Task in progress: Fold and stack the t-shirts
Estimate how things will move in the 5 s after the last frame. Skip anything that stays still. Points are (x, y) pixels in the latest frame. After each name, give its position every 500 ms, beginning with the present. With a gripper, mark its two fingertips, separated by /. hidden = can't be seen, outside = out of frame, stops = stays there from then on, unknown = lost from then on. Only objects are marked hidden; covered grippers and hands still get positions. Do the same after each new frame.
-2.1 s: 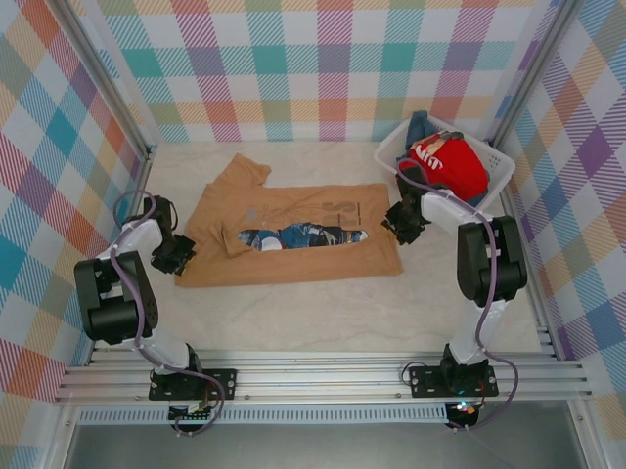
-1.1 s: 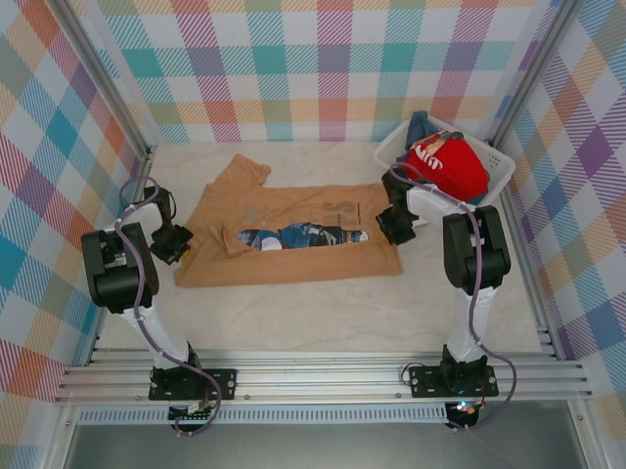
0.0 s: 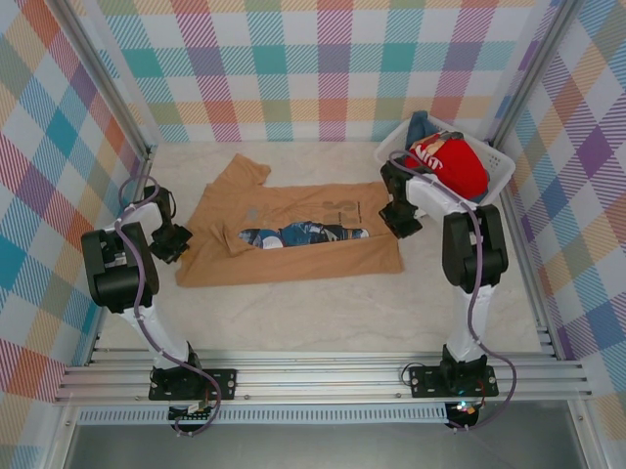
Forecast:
tan printed t-shirt: (287, 231) (287, 230) (287, 230) (287, 230) (287, 230) (287, 230) (287, 230) (286, 232) (286, 242) (284, 266) (283, 277)
robot's left gripper: (179, 257)/(180, 255) (211, 237)/(221, 226) (227, 253)/(234, 247) (238, 239)/(238, 239) (256, 224)/(257, 224) (266, 224)/(267, 224) (253, 221)/(271, 216) (219, 251)/(224, 247) (213, 272)/(217, 268) (204, 303)/(209, 298) (201, 315)/(207, 310)
robot's right gripper: (398, 233)/(398, 234) (385, 213)/(396, 224) (368, 219)/(380, 228) (368, 219)/(380, 228) (369, 222)/(381, 231) (369, 227)/(381, 236) (369, 232)/(380, 240) (377, 246)/(382, 250) (383, 265)/(390, 270) (385, 305)/(394, 311) (392, 317)/(403, 324)

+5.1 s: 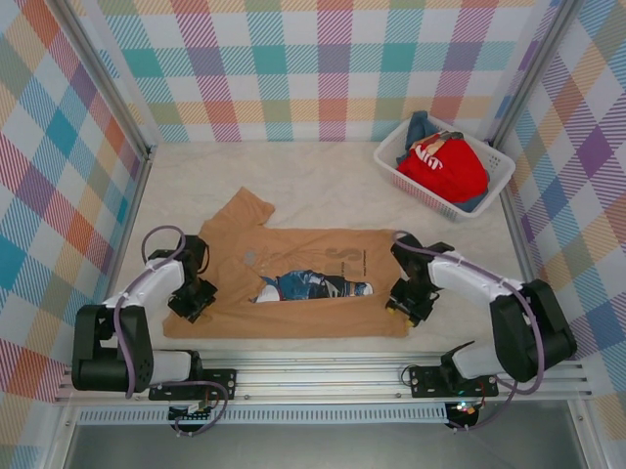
tan printed t-shirt: (283, 278) (283, 278) (283, 278) (283, 278) (283, 278) (283, 278) (283, 278) (283, 278) (287, 283) (287, 297) (287, 300)
robot's left gripper: (197, 316)/(204, 309) (200, 230)/(213, 218) (216, 207)/(228, 197) (219, 204)/(231, 194) (222, 187)/(234, 179) (235, 189)/(247, 183) (240, 191)/(242, 190) (235, 187)/(235, 187) (207, 223)/(207, 222) (177, 266)/(178, 266) (180, 291)/(180, 291)
robot's right gripper: (394, 313)/(406, 321) (395, 241)/(405, 249) (389, 228)/(398, 234) (386, 227)/(395, 233) (391, 232)/(391, 232) (389, 235)/(389, 236) (388, 238)/(389, 238) (386, 228)/(386, 228) (388, 232)/(388, 232) (398, 253)/(398, 253) (398, 276)/(399, 276)

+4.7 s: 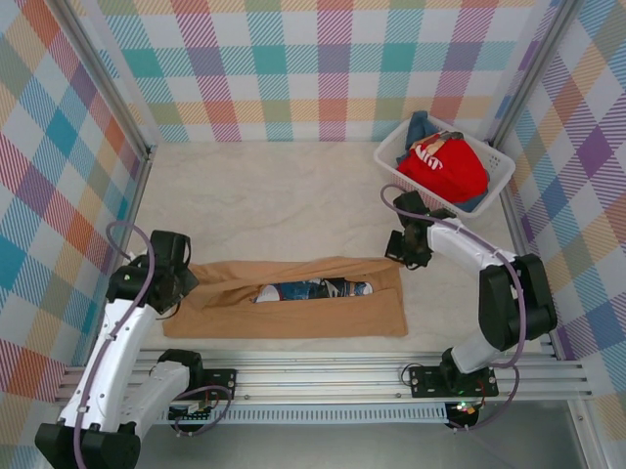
robot's left gripper: (176, 287)/(176, 287) (179, 290)/(179, 290) (176, 290)/(176, 290) (177, 291)/(180, 290) (182, 268)/(196, 258) (184, 267)/(197, 259) (189, 263)/(189, 263) (186, 253)/(187, 252) (185, 251)/(194, 243) (209, 263)/(213, 260) (210, 264)/(213, 261)
robot's right gripper: (399, 258)/(399, 258) (399, 280)/(400, 280) (403, 278)/(403, 279) (402, 289)/(413, 293) (400, 272)/(409, 276) (396, 273)/(404, 277) (401, 274)/(401, 274) (401, 264)/(403, 265) (395, 254)/(407, 260) (394, 275)/(403, 288) (393, 278)/(398, 293)

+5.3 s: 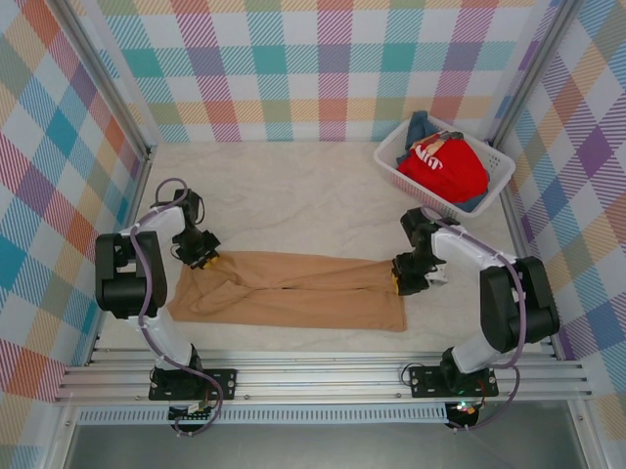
robot's left gripper: (210, 264)/(213, 262) (210, 264)/(212, 262) (206, 261)/(207, 260) (208, 252)/(216, 247) (215, 275)/(226, 268) (189, 260)/(198, 252) (190, 256)/(195, 253) (183, 255)/(192, 250) (190, 248)/(190, 248) (177, 241)/(177, 241) (173, 245)/(181, 237)
robot's right gripper: (397, 287)/(399, 291) (405, 294)/(406, 294) (408, 290)/(408, 290) (405, 284)/(411, 292) (369, 255)/(374, 258) (375, 259)/(379, 262) (374, 255)/(379, 259) (374, 255)/(379, 258) (375, 256)/(379, 259) (373, 254)/(379, 258) (383, 247)/(389, 251)

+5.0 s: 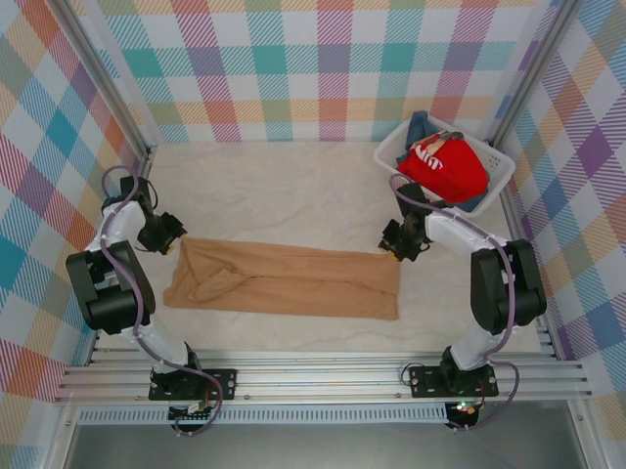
robot's left gripper: (175, 247)/(182, 239) (196, 266)/(200, 262) (188, 255)/(196, 247) (199, 268)/(204, 263) (199, 270)/(204, 267) (196, 273)/(204, 268) (199, 272)/(204, 269) (201, 268)/(202, 267) (202, 266)/(205, 264) (204, 264)/(209, 261) (205, 262)/(205, 262)

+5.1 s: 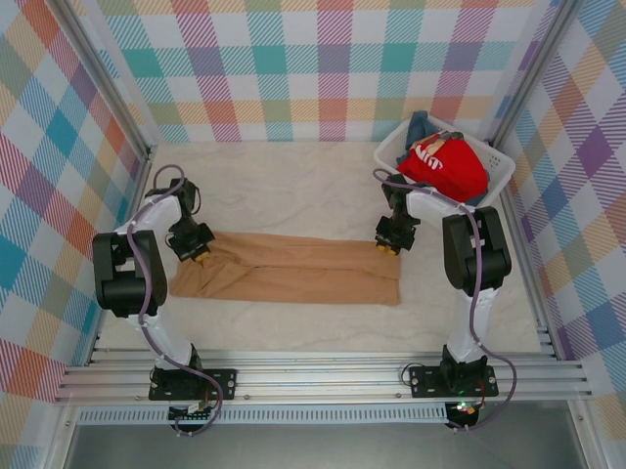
robot's left gripper: (203, 257)/(203, 257) (199, 238)/(199, 238) (200, 234)/(200, 234) (198, 235)/(198, 235) (188, 242)/(199, 238) (220, 248)/(230, 244) (228, 256)/(235, 254) (225, 255)/(235, 253) (231, 259)/(231, 259) (236, 285)/(236, 285) (232, 287)/(241, 280)
robot's right gripper: (384, 249)/(389, 251) (384, 249)/(389, 251) (384, 249)/(388, 251) (383, 249)/(388, 251) (381, 247)/(388, 250) (377, 223)/(388, 229) (373, 224)/(385, 230) (371, 225)/(383, 230) (372, 225)/(382, 230) (370, 225)/(380, 229) (369, 230)/(380, 235)

